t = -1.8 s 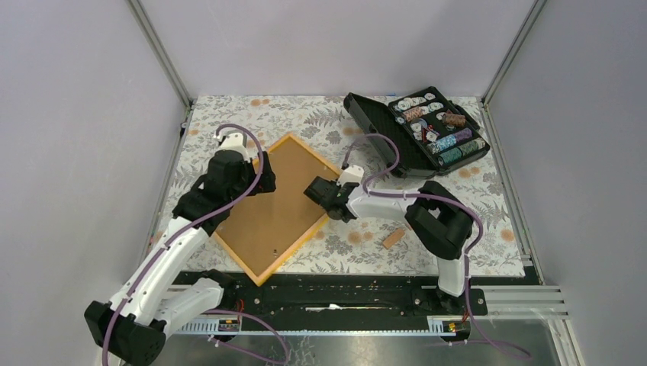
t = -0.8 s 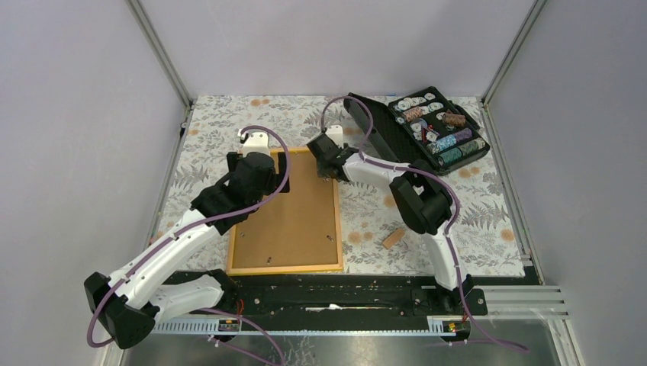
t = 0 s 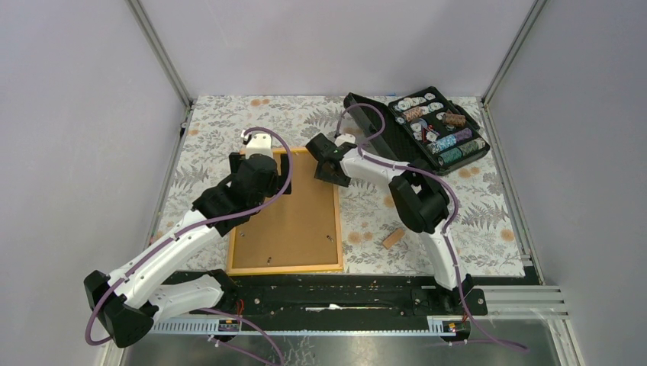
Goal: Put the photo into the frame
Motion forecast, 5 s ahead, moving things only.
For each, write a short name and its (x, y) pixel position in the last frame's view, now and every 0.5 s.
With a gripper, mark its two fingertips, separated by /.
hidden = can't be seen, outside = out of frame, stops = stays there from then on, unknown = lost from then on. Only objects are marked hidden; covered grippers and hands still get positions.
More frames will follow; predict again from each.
robot's right gripper: (325, 178)/(341, 182) (326, 178)/(338, 181) (328, 179)/(337, 179) (331, 178)/(338, 176) (330, 180)/(346, 175) (339, 192)/(342, 190) (323, 174)/(332, 169) (330, 212)/(351, 202) (331, 213)/(346, 207) (338, 209)/(344, 207) (333, 205)/(344, 203)

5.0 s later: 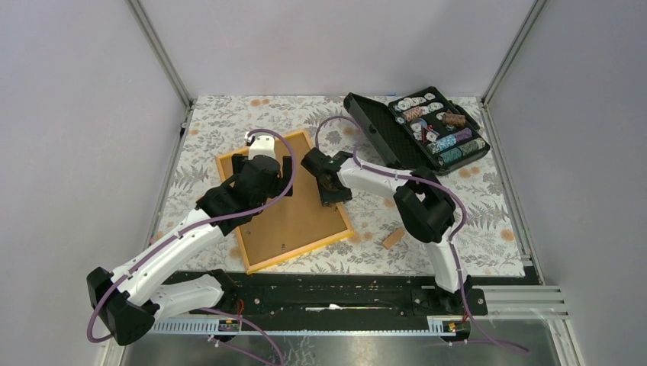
yellow picture frame: (284, 200) (284, 200) (282, 201) (275, 204) (280, 215) (278, 213) (277, 213) (277, 213) (277, 213) (272, 212) (271, 210)
robot's right gripper: (332, 204)/(344, 201) (340, 218)/(359, 220) (334, 230)/(345, 239) (340, 225)/(342, 226) (350, 192)/(352, 192) (333, 199)/(355, 196) (324, 226)/(344, 222) (328, 230)/(348, 226) (330, 228)/(342, 227) (335, 225)/(337, 225) (337, 211)/(339, 210)

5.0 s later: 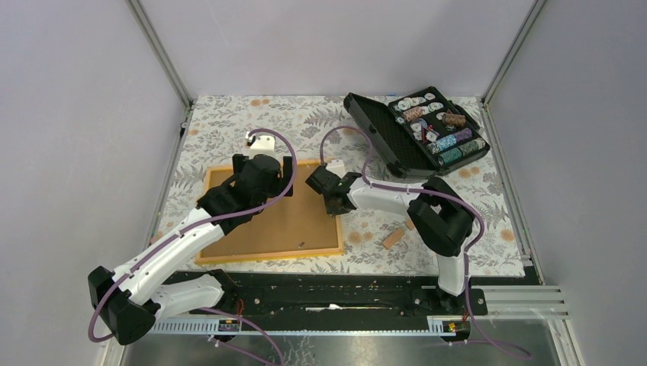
robot's right gripper: (338, 210)/(339, 209) (334, 196)/(351, 192) (340, 229)/(357, 235) (335, 239)/(349, 250) (333, 243)/(346, 254) (341, 230)/(343, 232) (356, 189)/(357, 190) (344, 181)/(360, 184) (325, 196)/(346, 198) (325, 199)/(344, 202) (331, 200)/(338, 201)

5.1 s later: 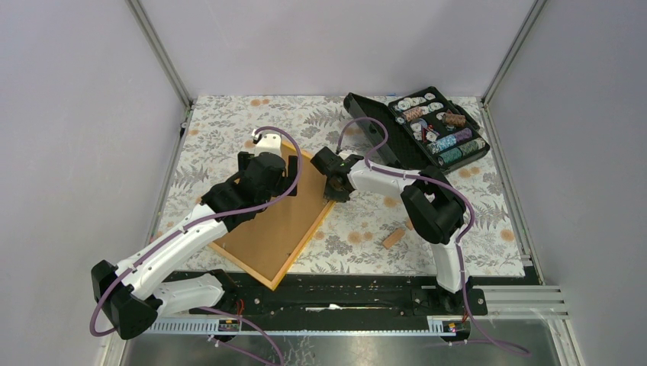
robot's left gripper: (258, 175)/(291, 177) (258, 175)/(291, 177) (258, 175)/(291, 177) (259, 175)/(291, 177) (259, 175)/(291, 177) (257, 174)/(289, 176) (265, 180)/(296, 181) (295, 215)/(322, 212) (333, 213)/(352, 215) (331, 217)/(342, 220) (336, 218)/(337, 218)
robot's right gripper: (331, 199)/(336, 200) (333, 197)/(339, 198) (331, 196)/(345, 198) (337, 194)/(337, 194) (343, 187)/(343, 187) (335, 166)/(350, 168) (335, 176)/(359, 176) (350, 200)/(375, 196) (363, 206)/(387, 198) (374, 208)/(400, 202) (379, 206)/(405, 202)

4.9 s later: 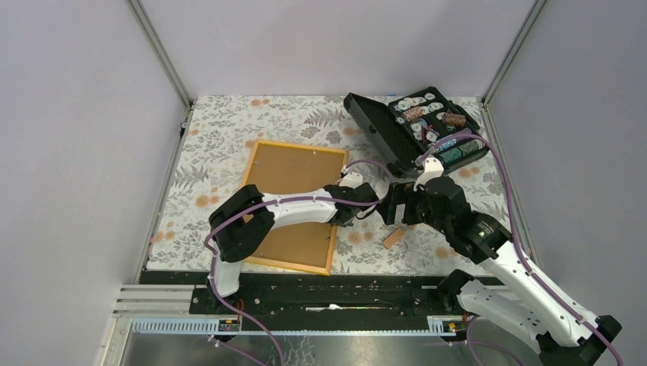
yellow picture frame: (287, 205) (288, 198) (286, 187) (287, 185) (288, 184) (289, 182) (278, 170) (267, 158) (258, 144) (262, 123) (276, 132)
robot's left gripper: (336, 218)/(337, 218) (331, 210)/(331, 210) (326, 192)/(327, 192) (326, 187)/(327, 187) (329, 186)/(330, 186) (330, 187)/(330, 187) (329, 186)/(331, 186) (283, 152)/(308, 153) (227, 143)/(255, 139) (204, 144)/(232, 137) (191, 144)/(219, 136)
robot's right gripper: (378, 207)/(405, 202) (381, 210)/(408, 207) (354, 212)/(376, 213) (316, 214)/(333, 223) (315, 213)/(329, 222) (312, 209)/(322, 217) (311, 207)/(314, 211) (308, 203)/(313, 206) (290, 172)/(296, 169) (298, 148)/(304, 142) (308, 145)/(312, 139)

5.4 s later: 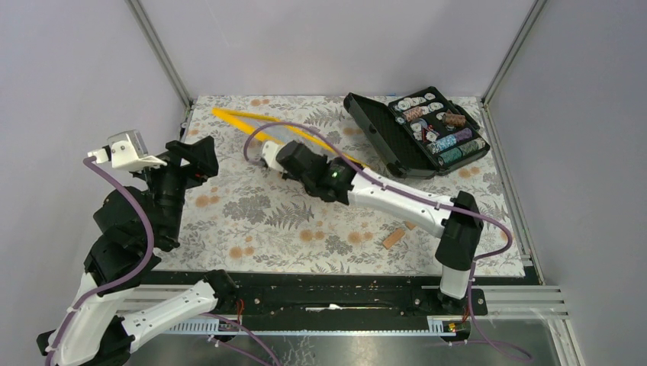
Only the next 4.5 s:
yellow picture frame: (288, 142) (286, 165) (275, 177) (270, 190) (270, 196) (270, 196) (270, 196) (270, 196) (266, 199) (258, 203)
robot's left gripper: (184, 145)/(212, 135) (184, 147)/(213, 137) (181, 150)/(210, 141) (180, 151)/(209, 141) (183, 150)/(212, 140) (187, 150)/(217, 140) (191, 151)/(221, 141) (191, 151)/(222, 141) (194, 150)/(225, 141) (199, 149)/(230, 141)
robot's right gripper: (310, 163)/(312, 157) (300, 191)/(301, 186) (292, 210)/(291, 205) (292, 239)/(289, 226) (293, 266)/(295, 237) (303, 229)/(329, 223) (329, 216)/(346, 221) (328, 215)/(342, 217) (328, 215)/(334, 215) (319, 214)/(325, 213)

